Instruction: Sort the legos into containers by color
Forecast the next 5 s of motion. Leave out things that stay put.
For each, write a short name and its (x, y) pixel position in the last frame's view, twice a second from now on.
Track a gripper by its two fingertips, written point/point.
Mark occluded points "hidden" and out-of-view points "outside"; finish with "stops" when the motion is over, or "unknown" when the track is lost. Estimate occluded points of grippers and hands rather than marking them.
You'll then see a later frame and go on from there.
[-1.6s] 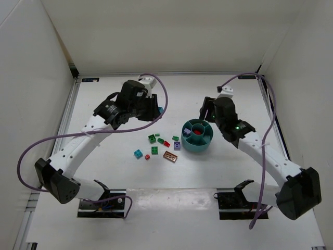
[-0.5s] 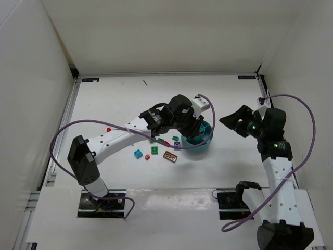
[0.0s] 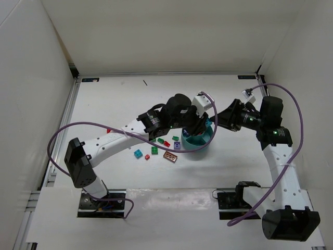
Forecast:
long turquoise lego brick: (207, 123) (210, 120) (212, 117) (213, 117) (215, 122) (214, 126) (211, 130) (209, 133) (208, 134) (208, 134) hidden
robot's left gripper: (202, 122)/(206, 128) (203, 121)/(207, 127) (203, 120)/(208, 126) (180, 116)/(193, 127) (156, 114)/(172, 118) (149, 120)/(165, 121) (147, 124)/(163, 124) (142, 130)/(159, 128) (139, 131)/(156, 129) (125, 134)/(142, 128) (111, 151)/(126, 141)
robot's right gripper: (210, 118)/(214, 121) (205, 121)/(208, 123) (208, 119)/(210, 120) (219, 113)/(221, 114) (215, 121)/(218, 121) (215, 124)/(219, 125) (210, 126)/(214, 127) (209, 130)/(214, 131) (208, 127)/(218, 128) (186, 131)/(196, 125) (160, 143)/(168, 137)

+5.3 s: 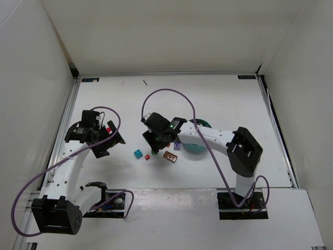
green square lego brick: (155, 151) (155, 151) (156, 151) (168, 141) (181, 131) (191, 127) (197, 136) (198, 143) hidden hidden hidden
robot's left gripper: (110, 153)/(124, 142) (109, 154)/(124, 144) (109, 154)/(124, 144) (108, 152)/(123, 142) (118, 131)/(132, 123) (125, 120)/(139, 113) (126, 120)/(141, 114) (129, 123)/(144, 117) (131, 123)/(145, 118) (131, 123)/(145, 118) (132, 133)/(147, 129)
robot's right gripper: (154, 150)/(161, 145) (150, 151)/(158, 147) (153, 149)/(158, 147) (155, 147)/(160, 145) (179, 122)/(183, 120) (187, 122)/(192, 120) (197, 134)/(201, 131) (193, 139)/(198, 137) (192, 137)/(201, 134) (191, 137)/(202, 134) (185, 141)/(201, 132)

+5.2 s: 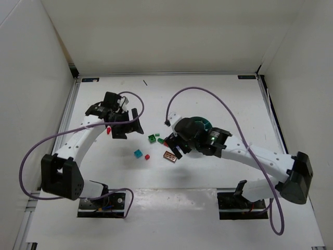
brown flat lego brick: (170, 156) (170, 156) (170, 156) (171, 156) (177, 146) (186, 131) (195, 117) (199, 111) (200, 112) hidden hidden
robot's left gripper: (127, 137)/(143, 132) (118, 147)/(133, 141) (118, 151)/(133, 144) (118, 151)/(134, 144) (117, 153)/(133, 146) (116, 141)/(132, 134) (122, 114)/(138, 109) (127, 102)/(142, 97) (131, 98)/(145, 93) (130, 103)/(145, 98) (132, 105)/(147, 101)
robot's right gripper: (174, 150)/(186, 138) (167, 154)/(175, 144) (166, 157)/(173, 147) (165, 156)/(172, 147) (167, 156)/(171, 150) (169, 148)/(172, 144) (190, 112)/(195, 109) (197, 106)/(203, 105) (196, 109)/(201, 107) (196, 116)/(201, 114) (192, 118)/(202, 115)

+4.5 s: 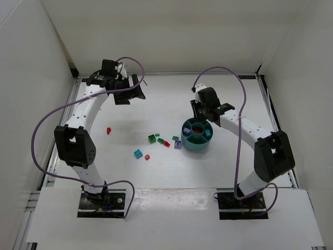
green square lego brick: (152, 139) (152, 139) (152, 139) (152, 139) (152, 139) (151, 139) (150, 139) hidden hidden hidden (187, 135)
robot's left gripper: (130, 103)/(145, 98) (132, 105)/(147, 101) (135, 108)/(150, 105) (143, 129)/(158, 128) (143, 138)/(157, 137) (144, 140)/(156, 139) (148, 139)/(155, 139) (173, 110)/(179, 112) (183, 119)/(189, 121) (185, 121)/(192, 124) (179, 119)/(194, 124)
robot's right gripper: (196, 116)/(200, 114) (192, 117)/(202, 114) (192, 112)/(203, 108) (196, 117)/(212, 112) (203, 121)/(220, 117) (208, 125)/(225, 122) (212, 127)/(230, 124) (217, 129)/(235, 127) (219, 128)/(237, 127) (218, 128)/(236, 127) (216, 130)/(234, 127)

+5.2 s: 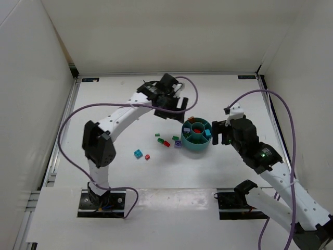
turquoise square lego brick: (138, 154) (138, 154) (138, 154) (138, 154) hidden hidden (191, 117) (210, 121) (209, 125) (208, 129) (208, 129)
robot's left gripper: (166, 118)/(182, 121) (106, 138)/(123, 130) (91, 145)/(107, 132) (89, 146)/(105, 132) (91, 149)/(107, 136) (93, 149)/(110, 137) (116, 139)/(133, 132) (129, 132)/(146, 128) (128, 133)/(146, 129) (128, 133)/(145, 129) (131, 138)/(149, 135)
robot's right gripper: (212, 132)/(229, 128) (163, 143)/(174, 131) (130, 156)/(139, 143) (131, 155)/(139, 144) (134, 158)/(139, 152) (141, 150)/(145, 146) (190, 116)/(196, 114) (208, 122)/(213, 121) (205, 126)/(211, 126) (204, 127)/(214, 126) (208, 120)/(218, 120)

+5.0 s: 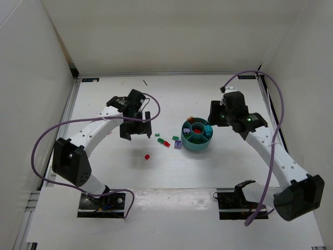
small red lego cube: (147, 157) (147, 157) (148, 157) (156, 148) (187, 120) (197, 118) (198, 123) (197, 128) (197, 131) hidden hidden
robot's left gripper: (131, 139)/(149, 137) (140, 156)/(154, 156) (146, 158)/(152, 158) (154, 148)/(158, 149) (191, 108)/(196, 109) (197, 117)/(202, 118) (199, 121)/(204, 122) (194, 120)/(207, 124) (172, 113)/(186, 115) (116, 138)/(133, 131) (108, 145)/(125, 137)
robot's right gripper: (209, 119)/(219, 119) (219, 119)/(230, 120) (223, 123)/(234, 124) (226, 122)/(237, 123) (232, 125)/(243, 127) (232, 126)/(243, 129) (232, 127)/(244, 129) (233, 127)/(244, 129) (217, 130)/(229, 128) (168, 135)/(175, 127) (158, 140)/(163, 133)

